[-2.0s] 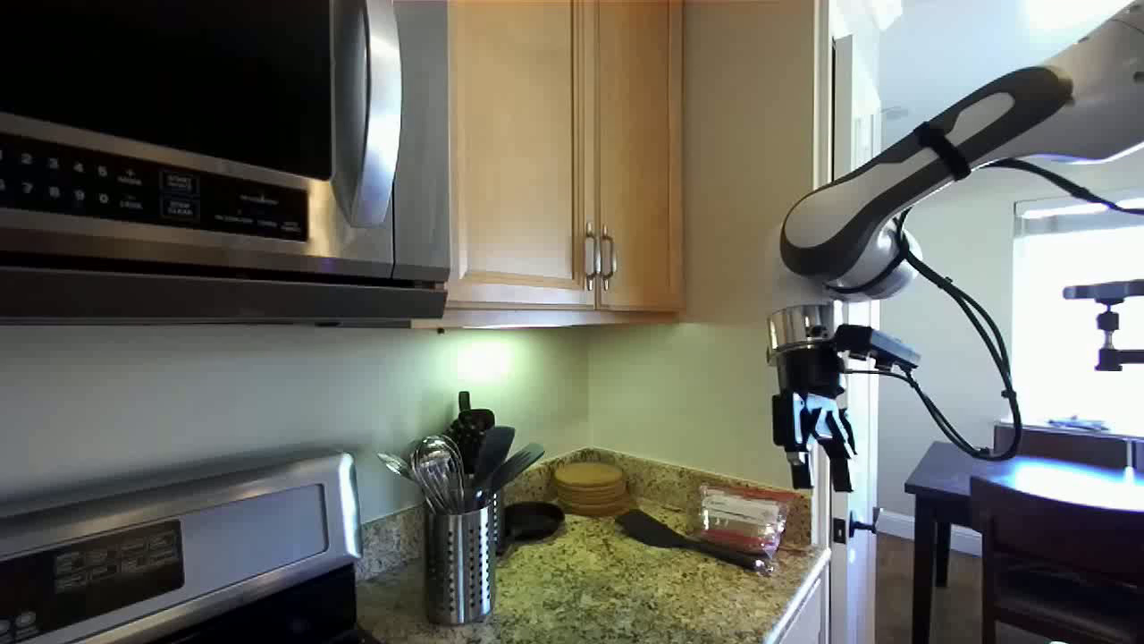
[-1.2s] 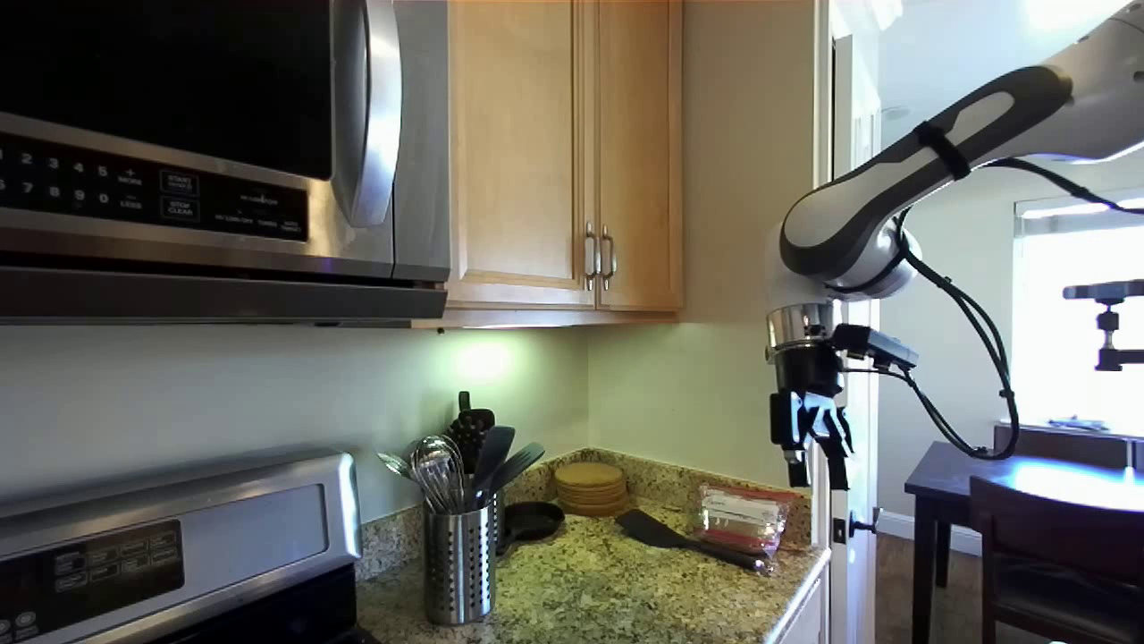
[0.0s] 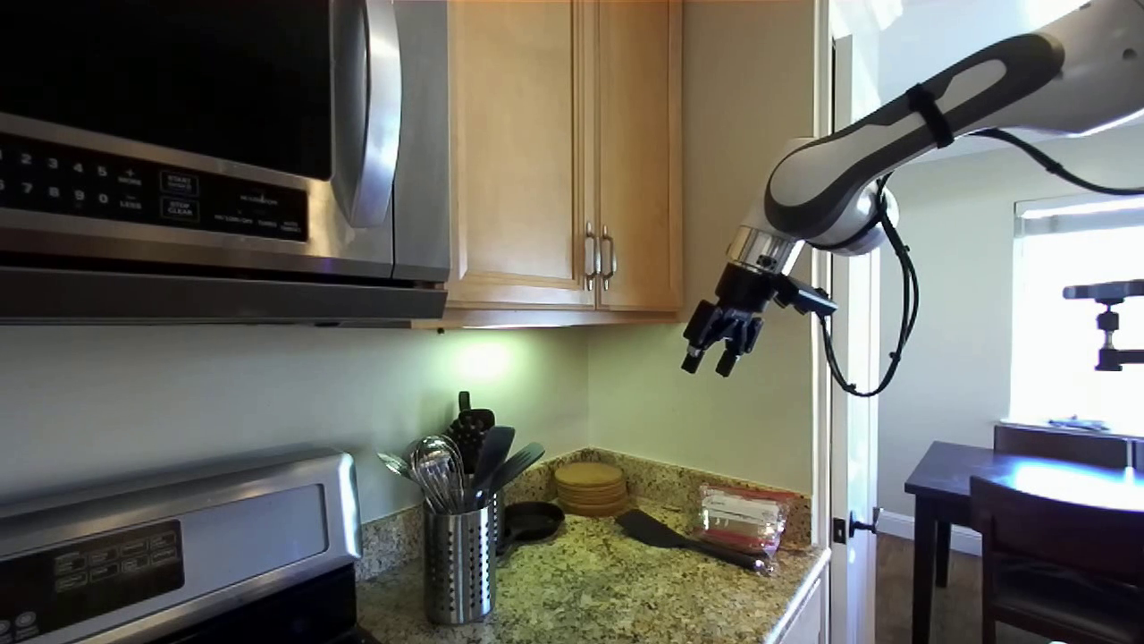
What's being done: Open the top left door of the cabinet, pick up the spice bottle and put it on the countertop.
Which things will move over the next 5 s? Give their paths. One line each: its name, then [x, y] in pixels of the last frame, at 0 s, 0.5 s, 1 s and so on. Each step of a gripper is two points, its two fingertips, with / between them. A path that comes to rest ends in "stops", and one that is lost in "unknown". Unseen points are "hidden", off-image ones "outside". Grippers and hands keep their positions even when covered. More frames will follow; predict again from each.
wooden cabinet door with metal handle: [520, 150] [520, 150] [520, 150] [520, 150] [520, 150] [520, 150] [521, 150] [523, 150] [534, 150] [556, 150] [570, 150]
gripper: [721, 372]/[690, 370] [713, 361]/[683, 359] [676, 305]/[646, 304] [643, 275]/[614, 275] [624, 260]/[593, 259] [605, 269]/[582, 268] [596, 269]/[586, 269] [598, 268]/[590, 269] [623, 265]/[617, 265] [658, 255]/[652, 256] [671, 239]/[668, 239]

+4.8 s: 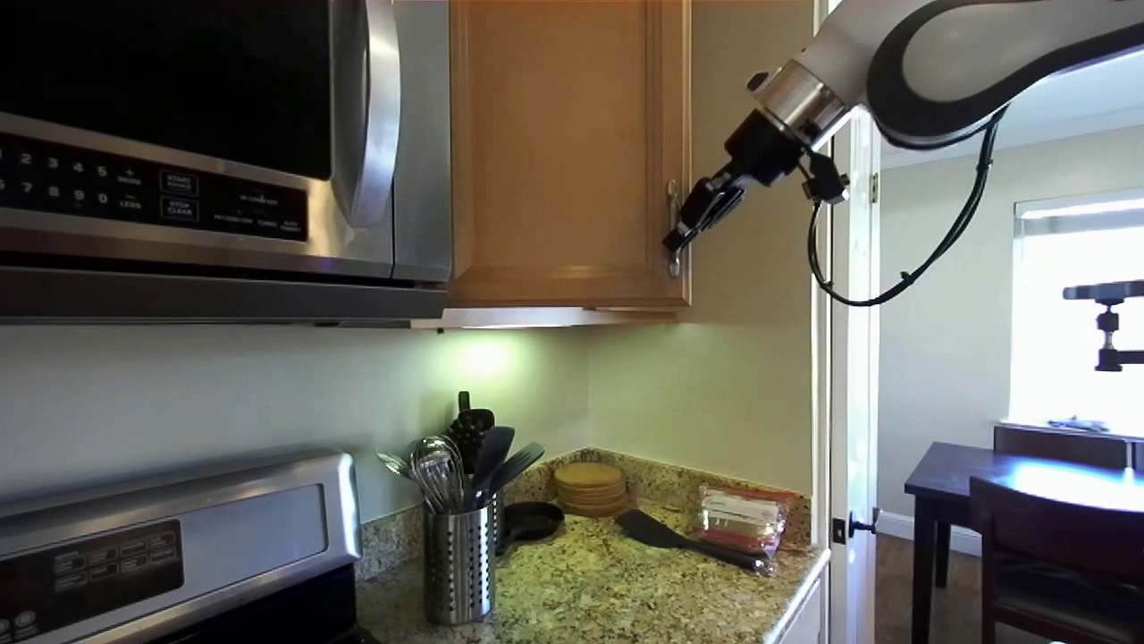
wooden cabinet door with metal handle: [568, 150] [572, 150] [572, 150] [572, 150] [573, 150] [574, 150] [568, 150] [529, 149] [519, 149] stops
gripper: [672, 245]/[669, 245] [677, 245]/[677, 245] [712, 301]/[720, 301] [737, 310]/[738, 313] [692, 266]/[685, 266] [650, 254]/[649, 254] [620, 235]/[620, 235] [612, 239]/[612, 238] [612, 251]/[610, 250] [618, 283]/[602, 286] [620, 280]/[600, 284]

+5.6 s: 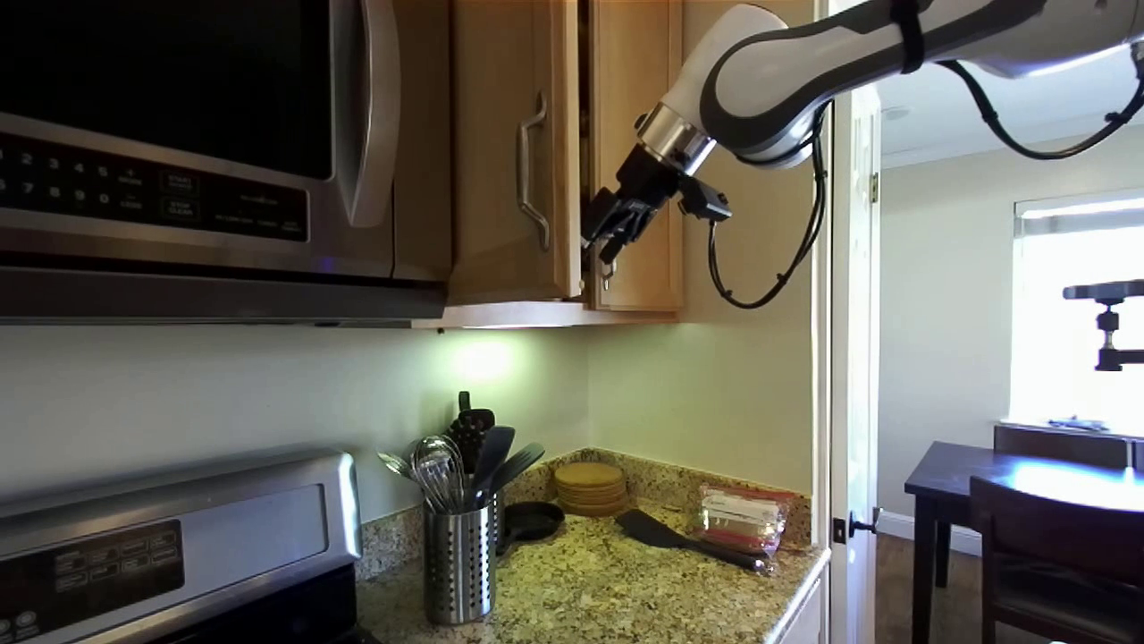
gripper: [603, 260]/[575, 260] [575, 257]/[542, 255] [553, 260]/[518, 257] [538, 261]/[502, 257] [531, 264]/[495, 261] [517, 276]/[489, 275] [508, 280]/[488, 279] [507, 265]/[486, 263] [511, 233]/[490, 231] [531, 251]/[511, 250] [558, 269]/[538, 269]

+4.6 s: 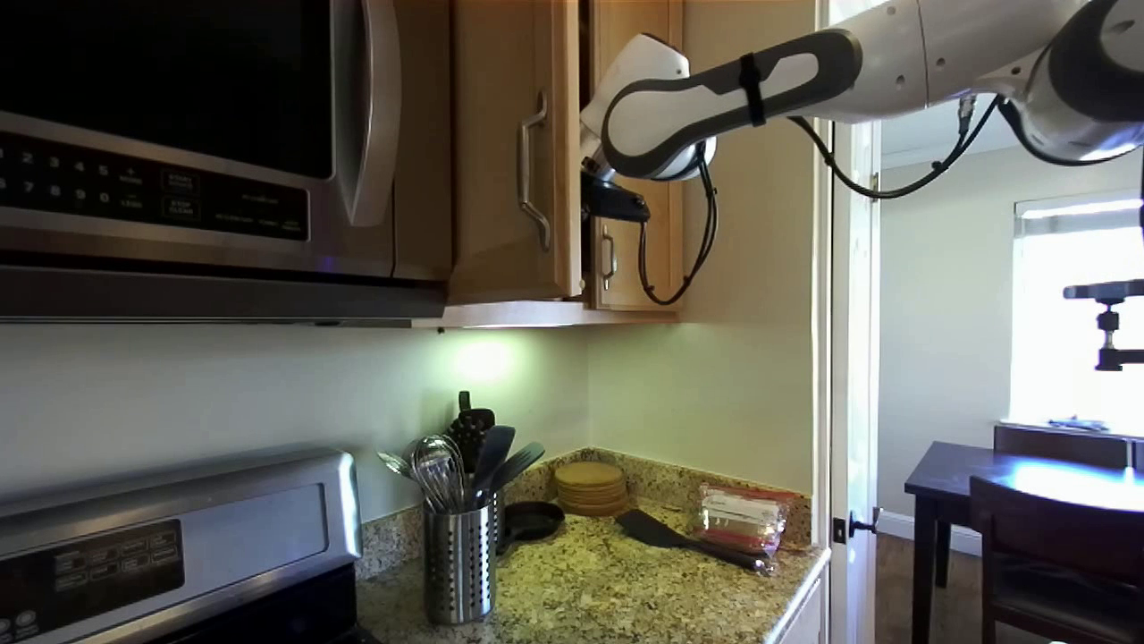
orange spice bottle with white cap: hidden hidden hidden [591, 346] [598, 374] [602, 397] [598, 433] [595, 460] [587, 470] [583, 479] [583, 479]
gripper: [536, 255]/[516, 255] [563, 273]/[544, 274] [584, 308]/[563, 309] [599, 352]/[578, 353] [608, 375]/[586, 379] [607, 397]/[586, 404] [605, 433]/[582, 440] [605, 461]/[580, 468] [595, 471]/[570, 477] stops

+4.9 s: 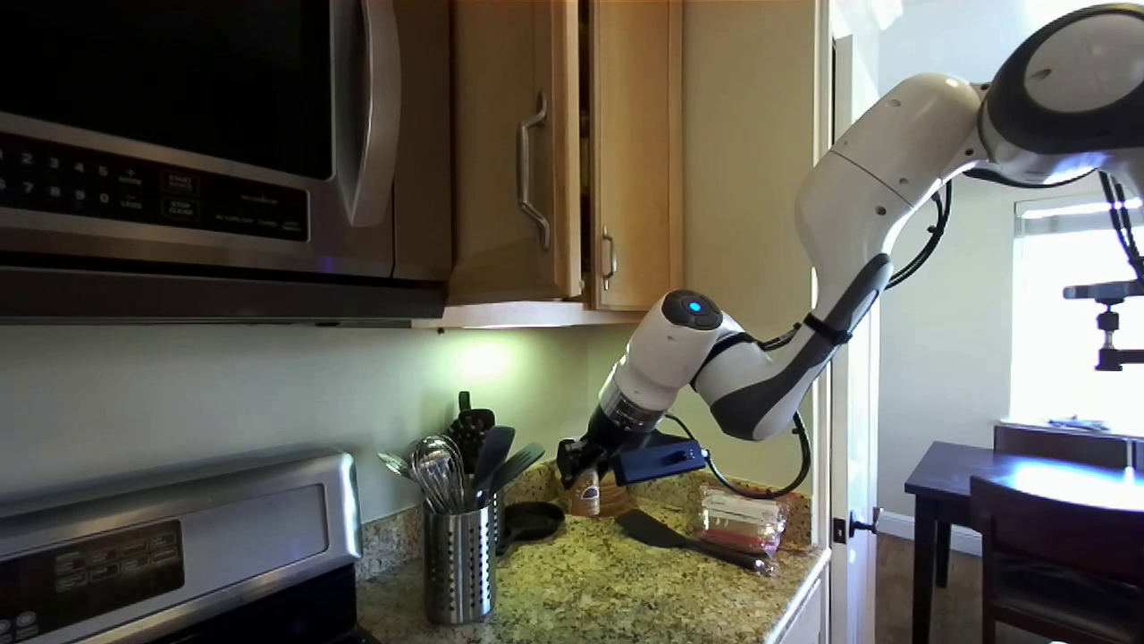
orange spice bottle with white cap: [583, 479] [583, 479] [583, 481] [584, 482] [581, 495] [575, 519] [569, 548] [570, 578] [570, 593] stops
gripper: [592, 479]/[567, 484] [592, 479]/[567, 484] [592, 479]/[567, 484] [593, 481]/[567, 487] [596, 495]/[572, 502] [593, 523]/[567, 530] [580, 553]/[555, 560] [582, 588]/[557, 597] [583, 591]/[553, 603] [597, 590]/[552, 608] [635, 612]/[594, 640]

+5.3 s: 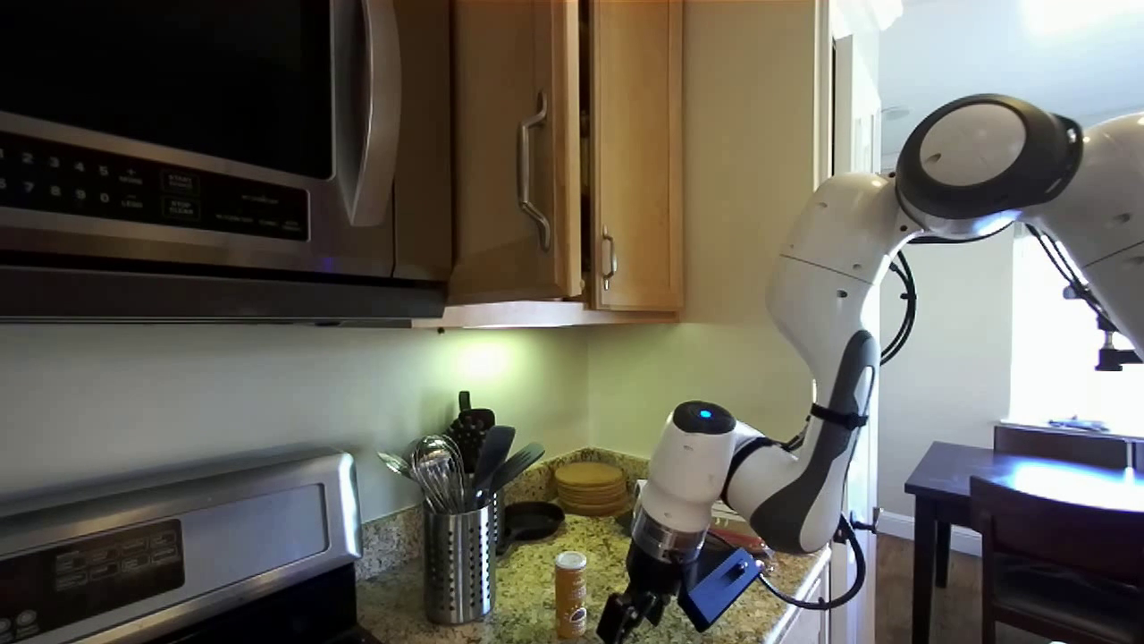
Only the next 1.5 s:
gripper: [650, 622]/outside [647, 585]/[613, 621] [636, 491]/[605, 516] [641, 461]/[612, 484]

